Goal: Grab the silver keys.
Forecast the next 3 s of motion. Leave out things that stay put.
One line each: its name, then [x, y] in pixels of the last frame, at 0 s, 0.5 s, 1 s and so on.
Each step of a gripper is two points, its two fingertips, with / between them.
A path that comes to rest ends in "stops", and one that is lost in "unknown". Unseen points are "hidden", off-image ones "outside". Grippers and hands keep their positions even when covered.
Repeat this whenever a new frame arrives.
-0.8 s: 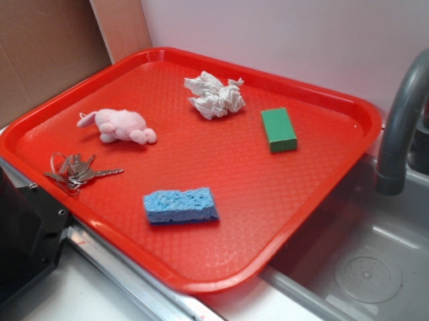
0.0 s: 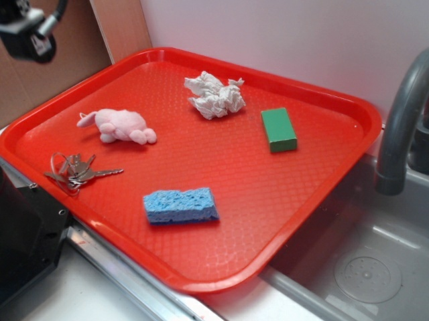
silver keys: [77, 173] [77, 173] [77, 173] [77, 161] [77, 105] [78, 49] [78, 15]
robot's right gripper: outside/[41, 59] [25, 134]/[80, 132] [45, 169]/[94, 167] [53, 182]/[79, 181] [61, 177]/[74, 177] [75, 65]/[86, 65] outside

